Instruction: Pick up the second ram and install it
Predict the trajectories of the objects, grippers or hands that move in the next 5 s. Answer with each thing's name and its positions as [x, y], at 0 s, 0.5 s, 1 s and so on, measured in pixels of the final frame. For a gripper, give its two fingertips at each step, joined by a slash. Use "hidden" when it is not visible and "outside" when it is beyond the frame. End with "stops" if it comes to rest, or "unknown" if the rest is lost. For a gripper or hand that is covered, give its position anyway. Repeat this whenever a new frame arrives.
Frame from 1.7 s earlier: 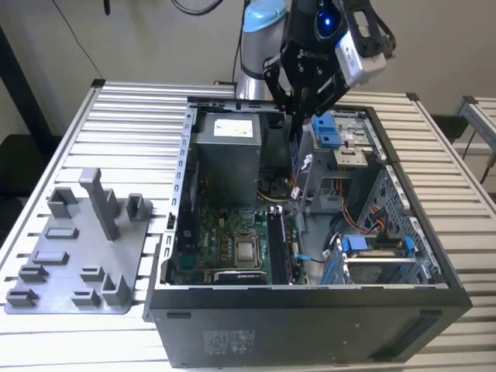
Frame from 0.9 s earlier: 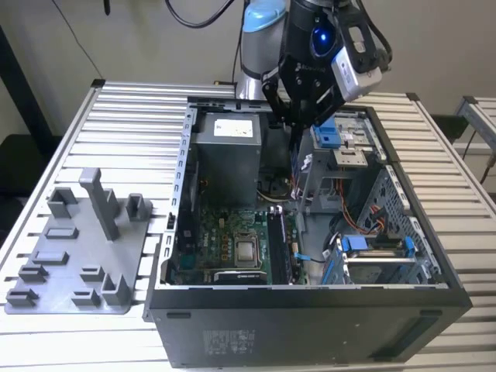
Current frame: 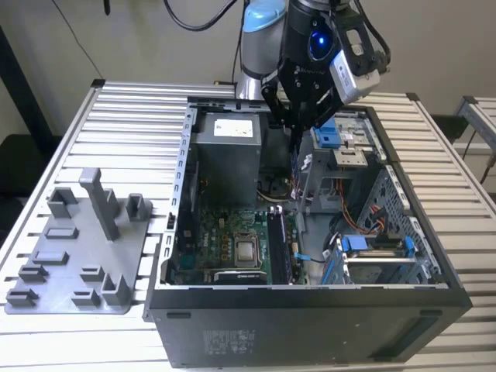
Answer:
RAM stick: [295, 171] [295, 173] [295, 175] [295, 180] [295, 184] [295, 188] [295, 189] [295, 190] [295, 191] [294, 194] [293, 200]
black robot gripper: [291, 160]/[297, 160] [291, 162]/[297, 162] [291, 164]/[297, 165] [291, 168]/[297, 169] [291, 172]/[297, 173] [291, 176]/[297, 177] [291, 177]/[297, 178] [291, 178]/[297, 178] [291, 179]/[296, 179] [290, 182]/[295, 183] [289, 187]/[294, 188]

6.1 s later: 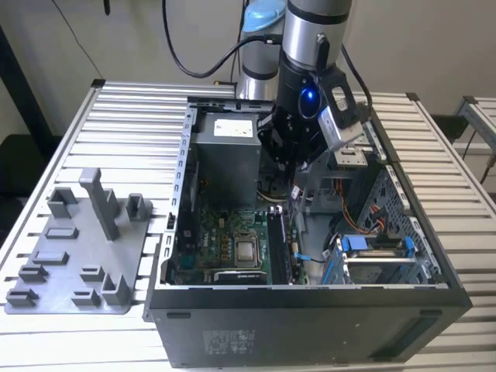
RAM stick: [290, 211] [289, 214] [289, 216] [289, 216] [289, 218] [288, 220] [287, 223] [287, 225] [286, 225] stops
black robot gripper: [287, 198]/[292, 198] [286, 201]/[292, 202] [286, 203]/[291, 203] [286, 203]/[291, 204] [285, 205]/[291, 206] [285, 207]/[290, 208] [284, 210]/[289, 211] [283, 211]/[289, 212] [283, 212]/[289, 213] stops

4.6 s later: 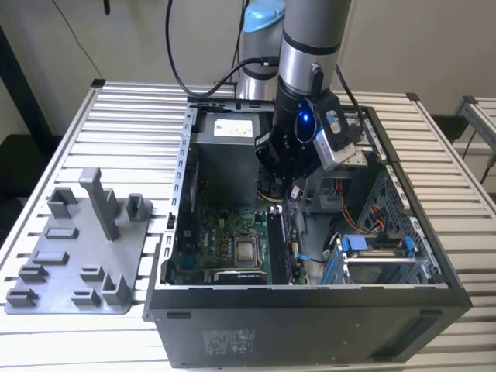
RAM stick: [286, 226] [285, 229] [283, 233] [282, 235] [282, 237] [281, 239] [281, 242] [281, 246] [281, 250] [281, 253] [281, 256]
black robot gripper: [283, 213]/[288, 214] [281, 216]/[287, 217] [280, 219]/[285, 220] [279, 222]/[285, 223] [279, 224]/[284, 225] [278, 226]/[284, 227] [278, 230]/[284, 231] [278, 234]/[284, 235] [278, 238]/[284, 239] [278, 241]/[284, 242] [278, 244]/[284, 245]

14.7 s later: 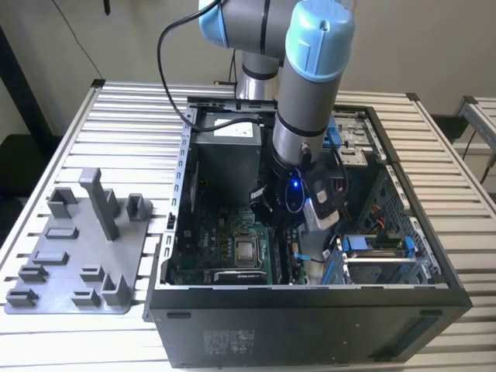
black robot gripper: [279, 254]/[284, 255] [279, 255]/[284, 255] [279, 255]/[284, 256] [279, 256]/[284, 257] [277, 256]/[285, 257] [276, 256]/[287, 257] [276, 249]/[287, 250] [276, 242]/[287, 243] [278, 241]/[286, 242] stops

